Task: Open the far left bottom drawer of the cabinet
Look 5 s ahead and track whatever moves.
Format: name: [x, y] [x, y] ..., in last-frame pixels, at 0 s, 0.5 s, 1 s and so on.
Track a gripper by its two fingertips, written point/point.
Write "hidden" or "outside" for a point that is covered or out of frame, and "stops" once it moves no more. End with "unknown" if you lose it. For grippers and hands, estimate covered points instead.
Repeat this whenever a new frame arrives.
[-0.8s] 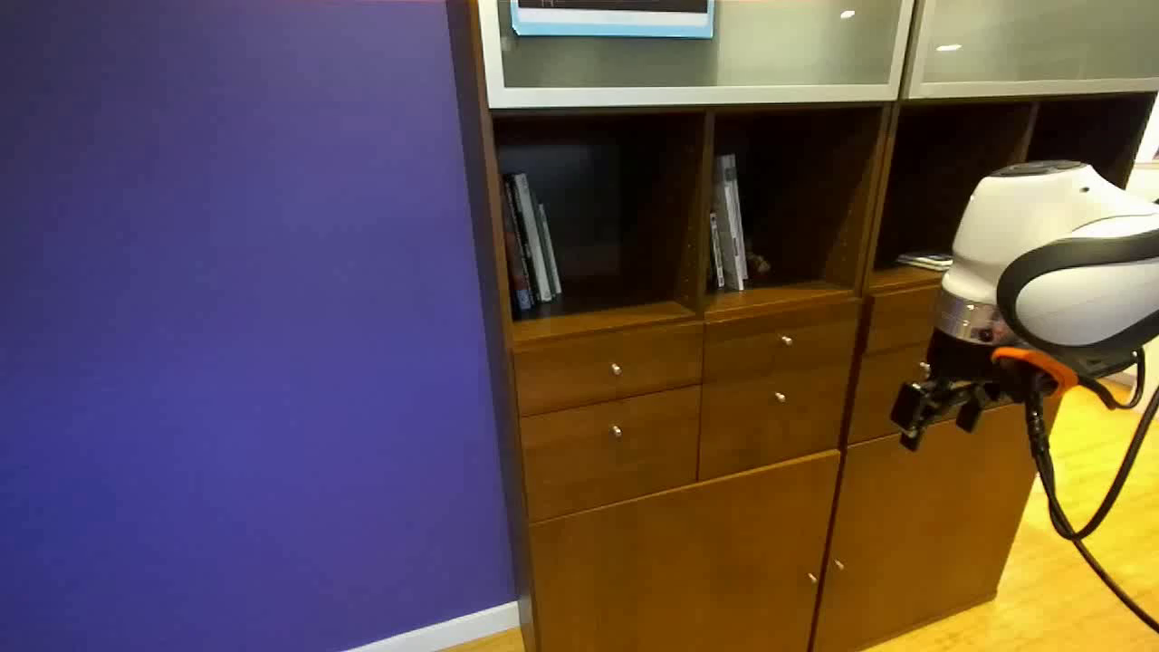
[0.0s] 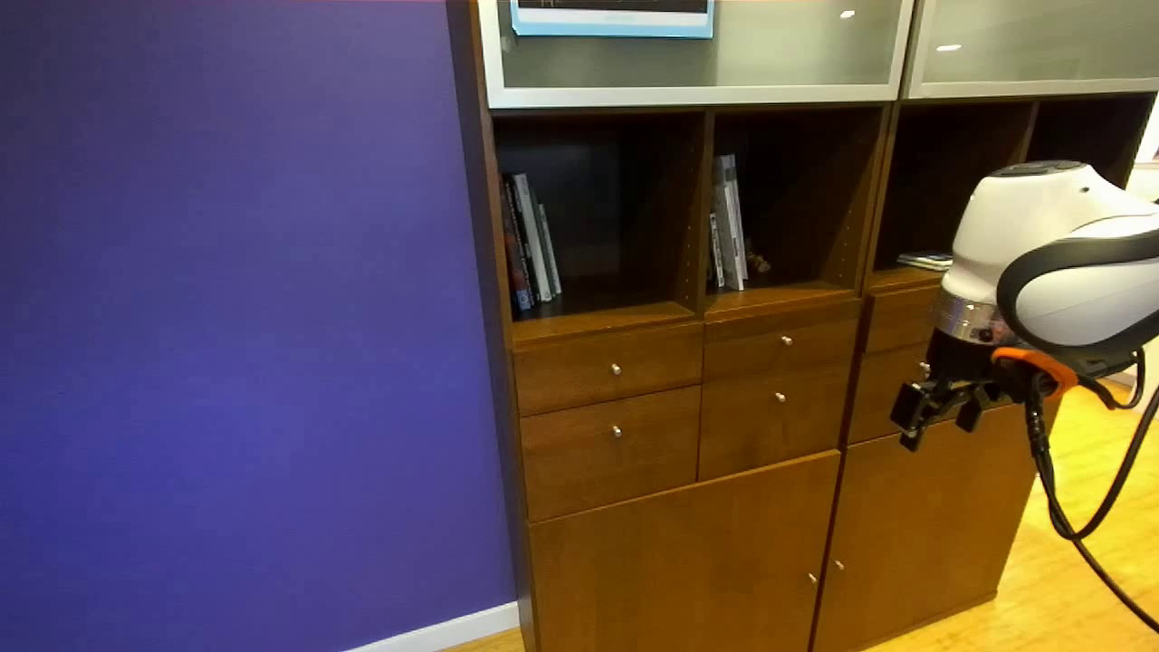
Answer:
gripper: [962, 427]/[910, 444] [962, 427]/[910, 444] [957, 426]/[905, 443] [851, 420]/[797, 429] [767, 426]/[708, 425] [734, 433]/[678, 433] [711, 432]/[656, 435] [673, 428]/[621, 432] [655, 425]/[606, 430] [636, 431]/[606, 435] [623, 430]/[615, 431]

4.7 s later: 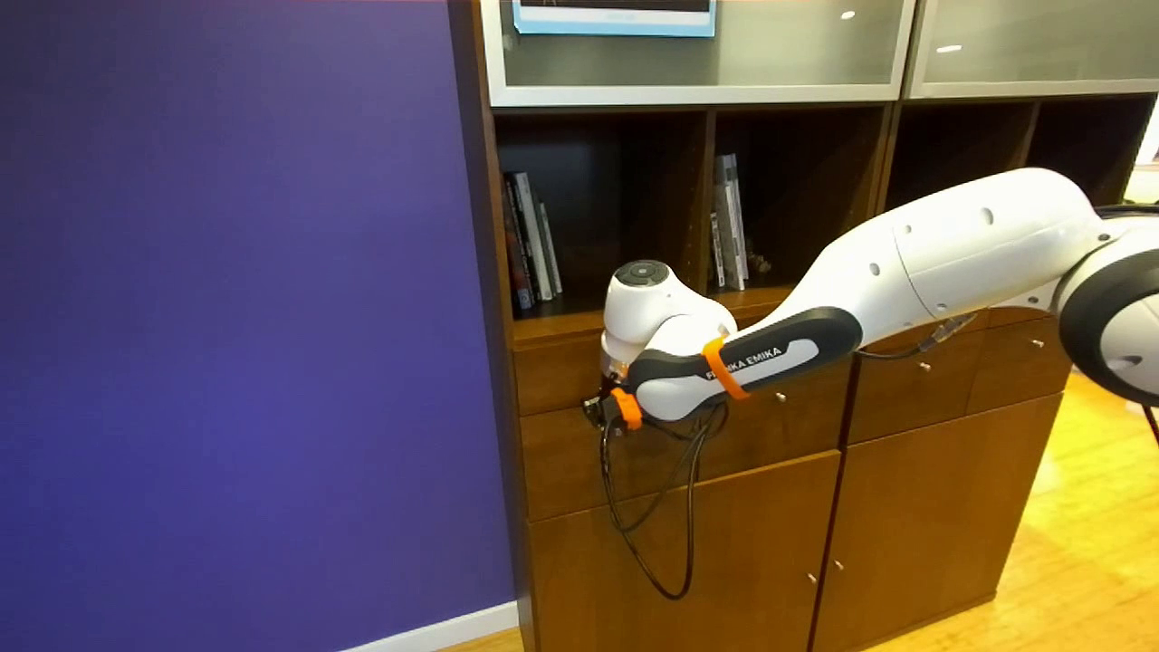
brown wooden drawer with metal knob: [612, 447] [612, 447] [612, 447] [614, 452] [626, 473] [638, 494] [645, 507] [645, 507] [646, 509] [650, 518] [650, 518]
gripper: [626, 430]/[608, 433] [623, 429]/[615, 431] [628, 432]/[611, 437] [624, 436]/[617, 438] [650, 471]/[643, 473] [680, 511]/[666, 515] [693, 492]/[646, 500] [700, 422]/[643, 430] [694, 449]/[641, 458] stops

